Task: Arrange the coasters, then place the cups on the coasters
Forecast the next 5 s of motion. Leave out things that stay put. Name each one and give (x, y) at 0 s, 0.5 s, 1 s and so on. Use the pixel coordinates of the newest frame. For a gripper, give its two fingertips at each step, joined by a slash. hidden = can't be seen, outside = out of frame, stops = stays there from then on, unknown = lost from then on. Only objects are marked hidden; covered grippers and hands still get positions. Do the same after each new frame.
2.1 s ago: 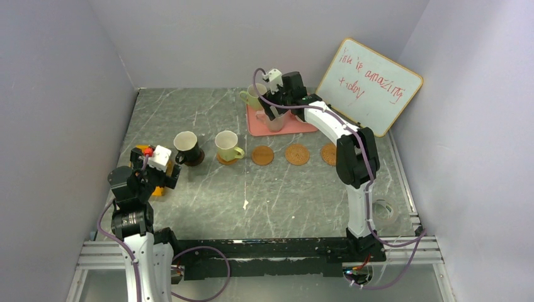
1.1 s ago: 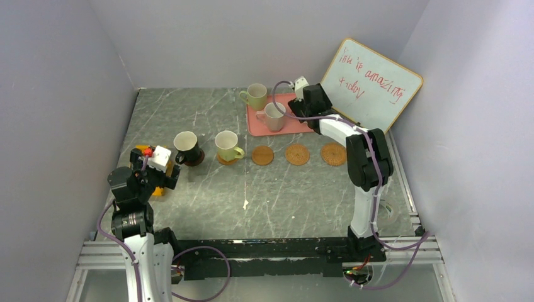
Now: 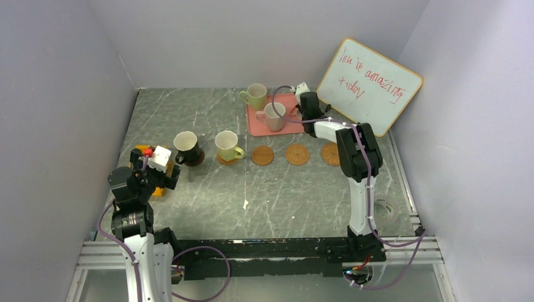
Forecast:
robot's right gripper: (313, 111)/(315, 110) (310, 107)/(312, 106) (316, 107)/(317, 106) (306, 108)/(323, 105) (306, 105)/(327, 100) (259, 109)/(279, 92) (252, 118)/(267, 102) (256, 112)/(271, 98) (256, 108)/(272, 95) (258, 110)/(272, 98) (263, 114)/(277, 102)

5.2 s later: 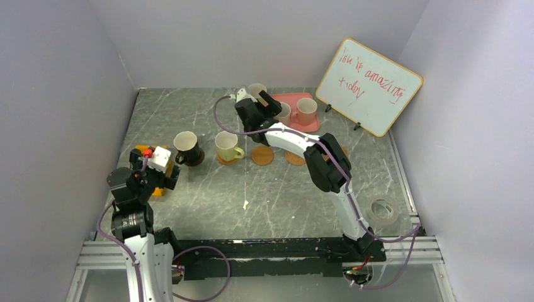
robot's right gripper: (264, 115)/(279, 103) (269, 119)/(285, 107) (278, 117)/(296, 107) (278, 124)/(292, 116) (289, 122)/(297, 119) (284, 123)/(293, 119) (287, 121)/(290, 120) (289, 123)/(291, 122) (291, 126)/(294, 125) (290, 120)/(293, 118) (287, 111)/(290, 110)

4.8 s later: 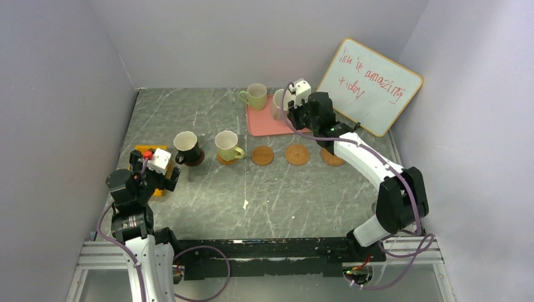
large pale pink mug: (282, 104) (280, 113) (281, 117) (275, 126) (269, 135) (265, 141) stops
robot's right gripper: (289, 115)/(292, 113) (289, 123)/(291, 121) (289, 128)/(292, 126) (285, 130)/(287, 128) (278, 141)/(280, 139) (272, 148)/(274, 145) stops

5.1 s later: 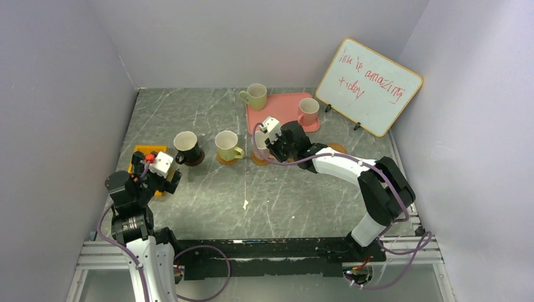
robot's right gripper: (271, 151)/(273, 149) (271, 151)/(273, 149) (270, 152)/(273, 148) (269, 149)/(272, 146) (271, 148)/(273, 145) (271, 148)/(273, 146) (272, 149)/(274, 147) (271, 150)/(274, 147) (272, 149)/(275, 144) (268, 149)/(279, 133) (288, 128)/(306, 119)

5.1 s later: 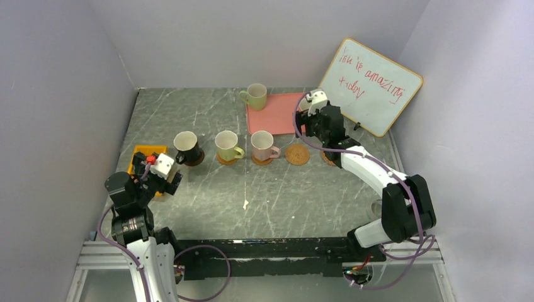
robot's left gripper: (154, 156)/(179, 169) (154, 156)/(179, 169) (143, 133)/(170, 148) (180, 97)/(199, 110) (233, 93)/(245, 109) (243, 97)/(254, 113) (242, 85)/(257, 96) (248, 82)/(262, 91) (249, 98)/(263, 104) (251, 98)/(256, 100) (251, 102)/(253, 103)
robot's right gripper: (293, 123)/(313, 116) (299, 123)/(322, 120) (298, 124)/(321, 120) (296, 126)/(318, 121) (302, 124)/(324, 119) (301, 129)/(322, 123) (300, 132)/(320, 126) stops

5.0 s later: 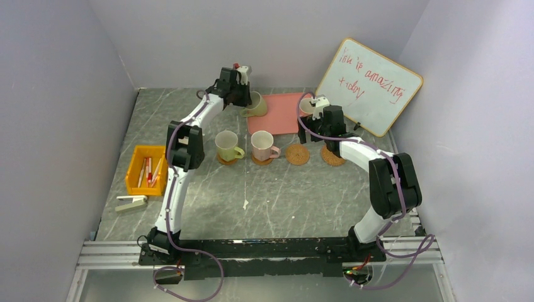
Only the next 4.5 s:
sage green mug: (255, 105) (257, 104) (261, 99) (262, 100) (264, 101) (266, 103) (268, 104) (267, 104) (267, 104) hidden
robot's left gripper: (250, 103)/(253, 103) (251, 96)/(259, 97) (253, 94)/(261, 95) (250, 99)/(266, 102) (262, 109)/(276, 112) (277, 113)/(291, 119) (272, 102)/(287, 109) (202, 87)/(224, 95) (149, 147)/(174, 152) (156, 153)/(179, 158)
robot's right gripper: (299, 134)/(319, 127) (299, 134)/(319, 127) (299, 133)/(319, 127) (298, 133)/(318, 127) (298, 133)/(318, 127) (298, 133)/(318, 127) (298, 133)/(318, 127) (291, 119)/(312, 111) (271, 106)/(290, 98) (262, 116)/(277, 108)

